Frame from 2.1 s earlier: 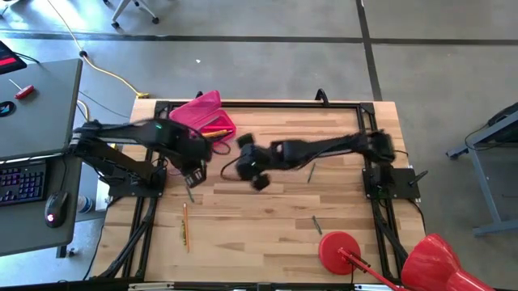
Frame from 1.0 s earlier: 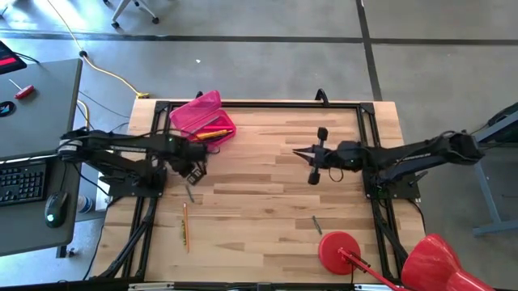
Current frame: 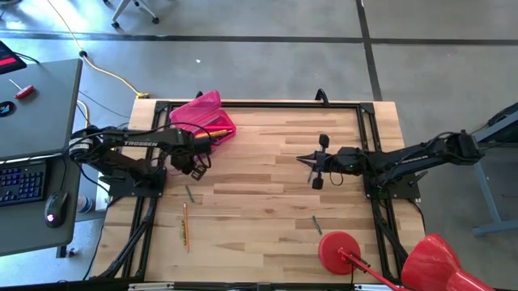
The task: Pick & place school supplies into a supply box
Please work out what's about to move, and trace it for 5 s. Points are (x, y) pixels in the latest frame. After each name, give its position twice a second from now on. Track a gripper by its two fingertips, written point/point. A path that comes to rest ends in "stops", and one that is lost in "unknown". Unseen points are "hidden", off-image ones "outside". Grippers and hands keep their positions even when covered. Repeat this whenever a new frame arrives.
purple-handled scissors: (187, 168) (188, 168) (189, 168) (190, 168) (215, 155) (217, 126) (216, 129) (213, 135) hidden hidden hidden
robot's left gripper: (184, 169)/(188, 171) (184, 166)/(187, 169) (183, 171)/(186, 174) (191, 167)/(196, 171) (203, 170)/(204, 171) (208, 140)/(210, 141) (206, 140)/(211, 142) (202, 150)/(207, 152) (204, 142)/(208, 145) (189, 175)/(193, 177) (169, 220)/(172, 221)

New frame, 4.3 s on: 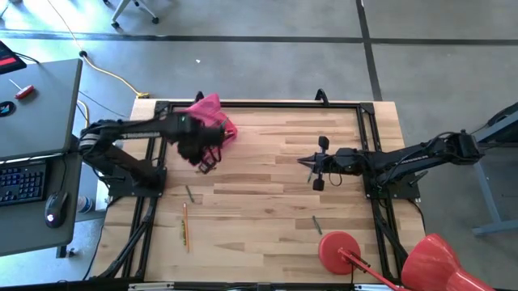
robot's left gripper: (192, 158)/(196, 161) (181, 213)/(185, 214) (182, 220)/(185, 220) (185, 206)/(188, 206) (180, 208)/(183, 209) (174, 210)/(180, 211) (178, 205)/(185, 205) (192, 177)/(198, 178) (193, 170)/(199, 172) (194, 174)/(199, 176) (204, 190)/(209, 192)
robot's right gripper: (297, 162)/(297, 162) (297, 163)/(297, 163) (296, 162)/(296, 162) (295, 161)/(295, 161) (295, 161)/(295, 161) (295, 161)/(295, 161) (295, 160)/(295, 160) (293, 161)/(293, 161) (293, 170)/(293, 164) (311, 177)/(309, 171) (314, 177)/(311, 173)

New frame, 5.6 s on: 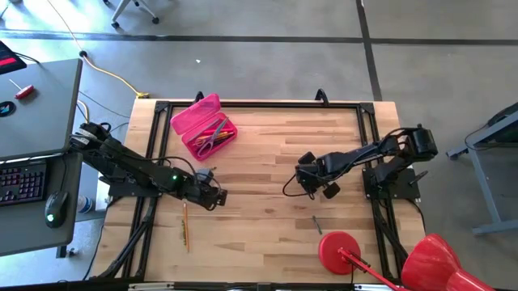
green crayon: hidden hidden hidden (237, 158) (221, 130) (218, 123) (219, 127) (219, 130) stops
robot's left gripper: (217, 195)/(222, 196) (220, 196)/(225, 197) (220, 196)/(225, 197) (220, 196)/(225, 197) (220, 196)/(225, 197) (220, 196)/(225, 197) (220, 196)/(225, 197) (218, 205)/(223, 206) (217, 211)/(222, 212) stops
robot's right gripper: (313, 179)/(312, 178) (305, 178)/(305, 178) (265, 175)/(265, 175) (239, 163)/(239, 163) (218, 129)/(218, 129) (220, 124)/(220, 123) (219, 128)/(220, 125) (240, 132)/(241, 128) (270, 152)/(271, 148) (290, 164)/(291, 160) (293, 167)/(294, 162)

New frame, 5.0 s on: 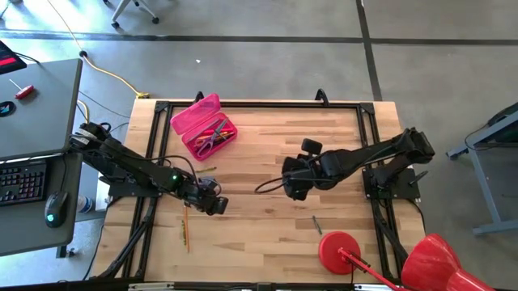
dark green crayon: (316, 225) (316, 225) (316, 225) (317, 225) (317, 225) (318, 225) (318, 226) hidden (251, 144) (232, 120) (217, 127)
robot's right gripper: (293, 167)/(294, 162) (303, 173)/(305, 169) (321, 205)/(324, 202) (312, 218)/(315, 215) (312, 220)/(315, 217) (313, 220)/(315, 217) (312, 218)/(314, 216) (288, 209)/(288, 209) (253, 133)/(253, 133) (228, 114)/(228, 114) (220, 120)/(220, 120)

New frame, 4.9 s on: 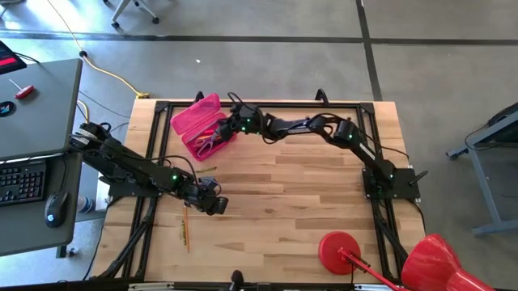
dark green crayon: (218, 124) (214, 137) (212, 141) stops
robot's left gripper: (218, 210)/(223, 211) (218, 210)/(223, 211) (223, 212)/(227, 213) (223, 212)/(227, 213) (223, 212)/(227, 213) (223, 212)/(227, 213) (222, 215)/(226, 216) (230, 192)/(234, 195) (215, 174)/(217, 179) (207, 164)/(210, 169) (207, 163)/(210, 169)
robot's right gripper: (218, 120)/(218, 120) (223, 123)/(224, 123) (225, 124)/(225, 124) (226, 126)/(226, 125) (225, 124)/(226, 123) (220, 130)/(223, 126) (218, 140)/(219, 135) (221, 167)/(220, 161) (215, 176)/(214, 169) (207, 172)/(207, 165) (212, 169)/(212, 163)

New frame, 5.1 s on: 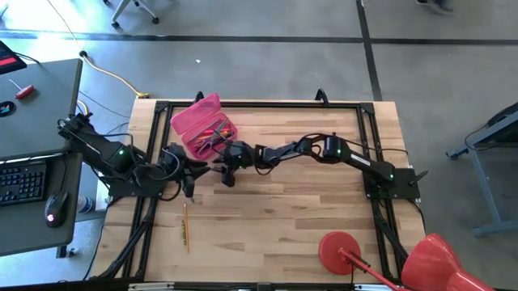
olive crayon: (206, 170) (206, 170) (209, 160) (217, 137) (220, 133) stops
robot's left gripper: (207, 163)/(210, 168) (207, 162)/(210, 167) (207, 163)/(210, 168) (208, 164)/(210, 169) (208, 165)/(210, 170) (208, 163)/(211, 168) (208, 163)/(211, 168) (208, 161)/(210, 166) (208, 160)/(210, 165) (208, 161)/(210, 167) (202, 149)/(206, 155)
robot's right gripper: (213, 170)/(214, 164) (215, 173)/(215, 170) (217, 177)/(217, 177) (224, 137)/(224, 136) (229, 134)/(229, 133) (224, 126)/(226, 121) (231, 113)/(233, 111) (233, 112)/(233, 112) (223, 114)/(223, 114) (218, 137)/(218, 137) (223, 148)/(224, 148)

